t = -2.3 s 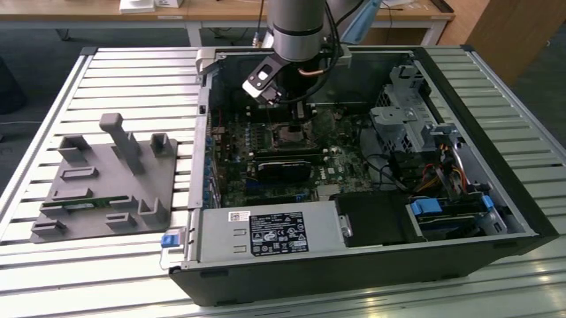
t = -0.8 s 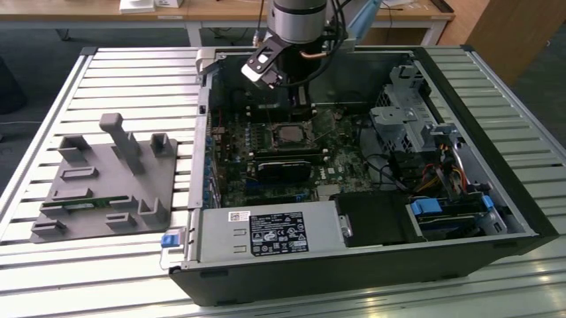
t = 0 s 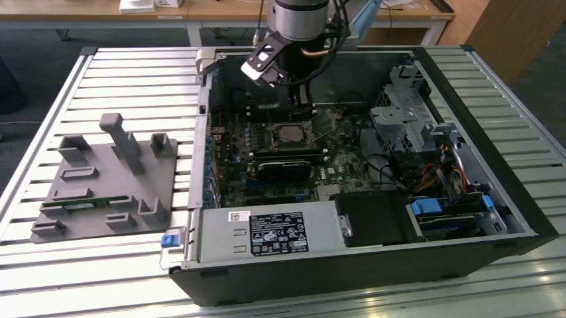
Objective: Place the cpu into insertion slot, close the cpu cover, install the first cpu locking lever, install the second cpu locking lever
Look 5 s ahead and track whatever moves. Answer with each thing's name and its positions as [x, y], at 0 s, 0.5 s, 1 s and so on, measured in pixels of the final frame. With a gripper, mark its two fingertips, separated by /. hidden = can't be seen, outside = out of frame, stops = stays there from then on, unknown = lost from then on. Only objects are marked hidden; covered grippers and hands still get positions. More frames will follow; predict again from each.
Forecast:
gripper: [296, 126]/[296, 126] [296, 126]/[296, 126] [298, 125]/[298, 125] [303, 125]/[303, 124] [304, 124]/[304, 123] [308, 123]/[308, 123] [314, 123]/[313, 123] [317, 123]/[317, 122] [321, 123]/[320, 122] stops

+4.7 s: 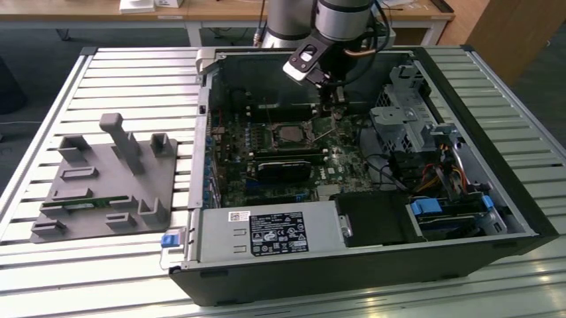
gripper: [323, 123]/[323, 122] [326, 122]/[326, 122] [329, 122]/[329, 121] [331, 121]/[331, 121] [334, 121]/[334, 120] [338, 121]/[338, 120] [340, 121]/[340, 120] stops

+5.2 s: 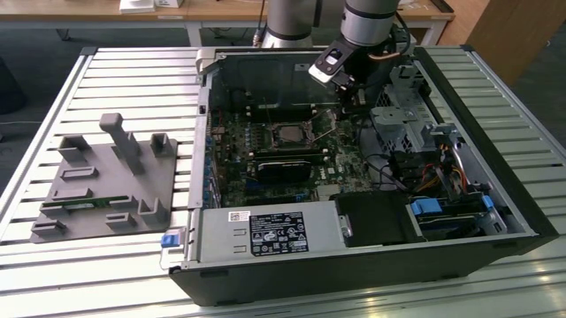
metal CPU socket cover: [321, 125] [320, 124] [319, 123] [318, 123] [316, 121] [314, 121] [311, 120] [309, 120] [305, 121] [299, 123] [291, 133]
gripper: [342, 125]/[341, 124] [339, 125]/[338, 124] [336, 125]/[336, 124] [333, 125]/[332, 125] [330, 125]/[330, 125] [327, 126]/[326, 125] [322, 126]/[322, 125] [320, 126]/[319, 126] [317, 127]/[317, 126] [315, 127]/[314, 126] [312, 128]/[312, 127]

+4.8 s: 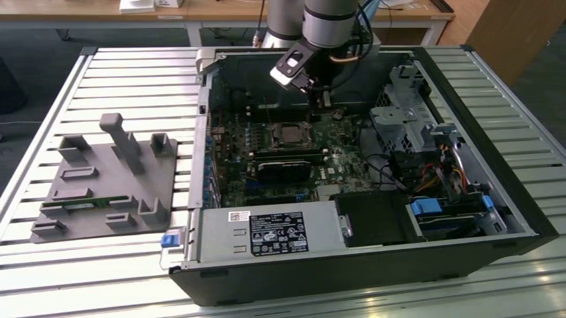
gripper: [313, 127]/[313, 127] [310, 129]/[310, 128] [304, 130]/[304, 130] [300, 132]/[300, 131] [291, 134]/[291, 134] [288, 136]/[288, 136] [285, 138]/[285, 137] stops

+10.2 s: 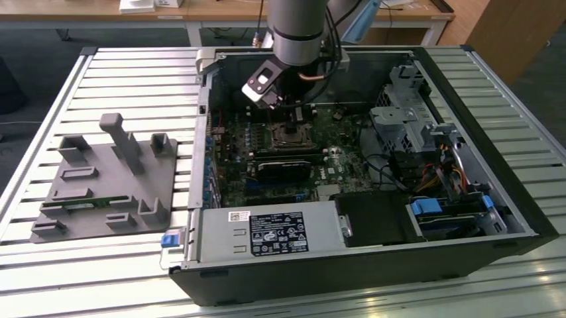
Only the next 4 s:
gripper: [290, 139]/[290, 138] [290, 137]/[290, 137] [290, 137]/[290, 136] [290, 136]/[290, 135] [290, 136]/[290, 135] [291, 134]/[290, 134] [291, 131]/[291, 130] [292, 125]/[292, 124] [292, 118]/[292, 117]

